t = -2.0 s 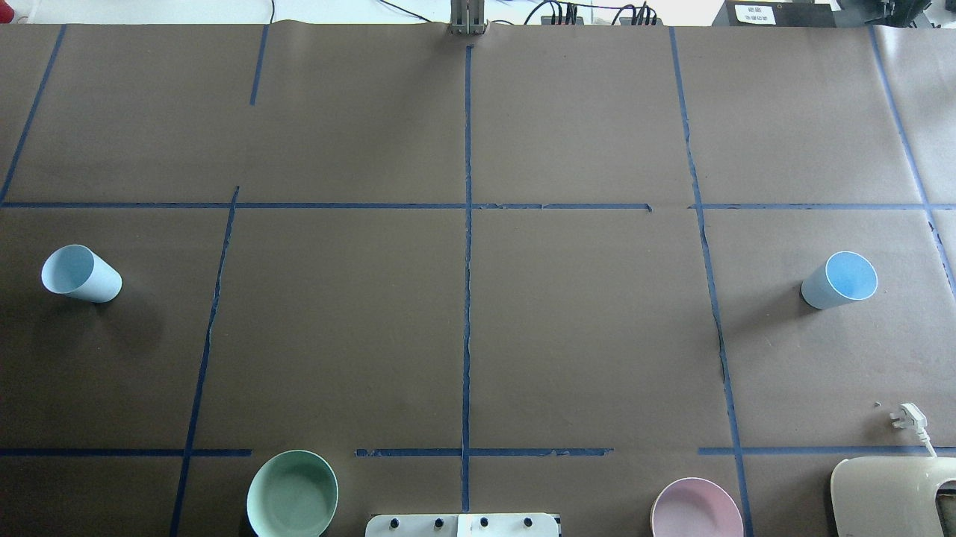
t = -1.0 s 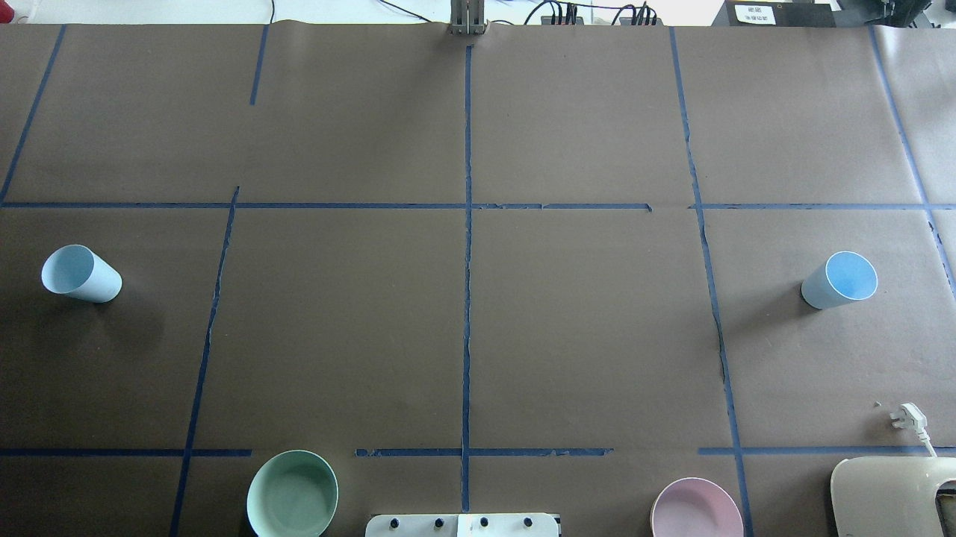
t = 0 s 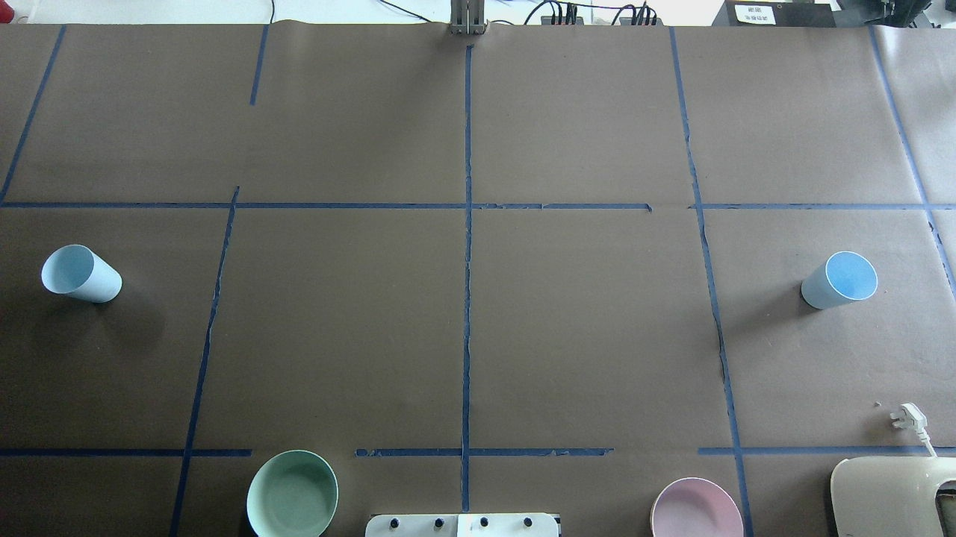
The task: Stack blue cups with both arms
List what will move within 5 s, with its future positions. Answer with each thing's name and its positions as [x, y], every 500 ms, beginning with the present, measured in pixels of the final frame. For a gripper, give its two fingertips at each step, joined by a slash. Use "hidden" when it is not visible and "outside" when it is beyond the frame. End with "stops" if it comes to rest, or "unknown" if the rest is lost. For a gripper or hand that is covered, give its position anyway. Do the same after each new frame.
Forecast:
pale blue cup: [81, 274] [81, 274] [81, 274] [81, 274] [82, 274] [91, 272] [174, 242] [324, 251] [448, 265] [464, 273] [465, 278]
robot's left gripper: outside outside/[10, 251] [4, 274]/[59, 269] [24, 273]/[77, 268] [45, 277]/[84, 274] [72, 275]/[73, 275] [123, 246]/[125, 245] [331, 267]/[333, 266] [428, 275]/[430, 274] [444, 283]/[446, 282] [442, 288]/[450, 286]

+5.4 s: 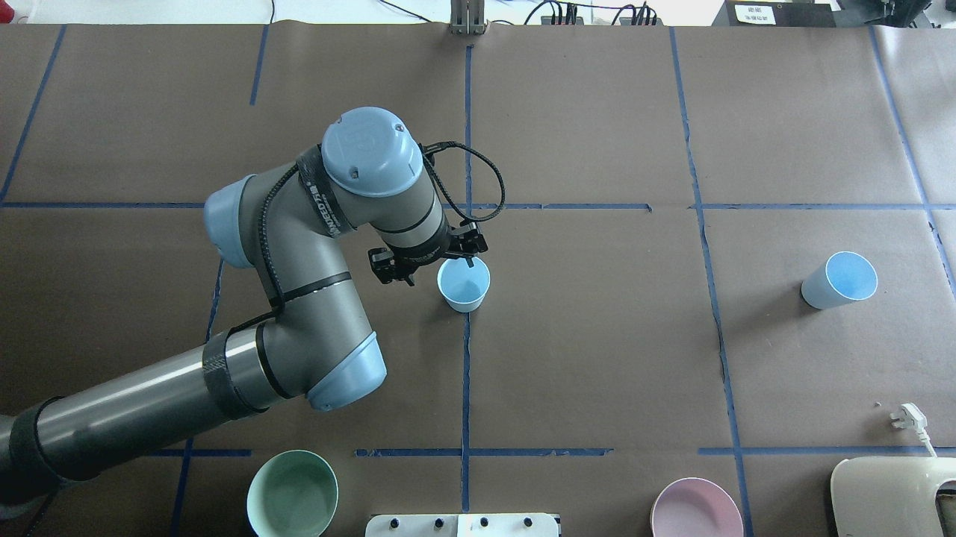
blue cup: [839, 280] [839, 280] [839, 280] [839, 280] [839, 280] [839, 280] [804, 270] [719, 244] [635, 218] [526, 230] [468, 259]
robot's left gripper: [416, 280]/[464, 264] [340, 270]/[404, 252] [250, 253]/[322, 241] [204, 252]/[280, 242] [201, 252]/[278, 242] [200, 253]/[277, 243] [198, 253]/[275, 243] [162, 256]/[238, 250] [53, 228]/[131, 237] outside/[8, 197] outside
robot's right gripper: outside outside [909, 231]/outside [858, 268]/[912, 278] [849, 283]/[903, 292] [846, 288]/[882, 294] [839, 272]/[842, 273] [777, 207]/[779, 208] [628, 205]/[630, 205] [529, 252]/[531, 253] [490, 269]/[492, 269]

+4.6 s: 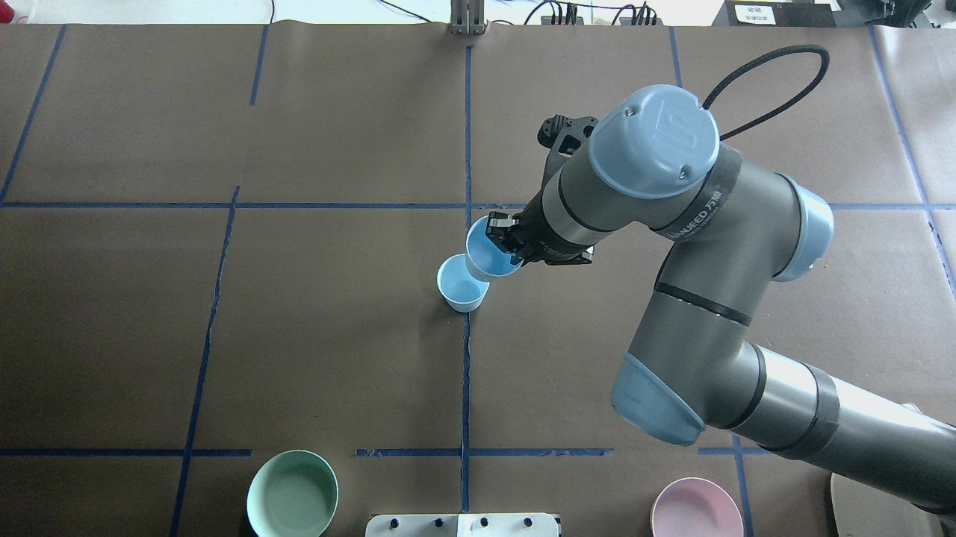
blue cup: [493, 248] [466, 262] [463, 279] stops
robot's right gripper: [517, 258]/[519, 259] [487, 269]/[489, 269] [481, 267]/[492, 269] [460, 253]/[520, 266] [540, 197]/[603, 206] [682, 152]/[743, 152] [845, 158]/[904, 147] outside outside outside outside

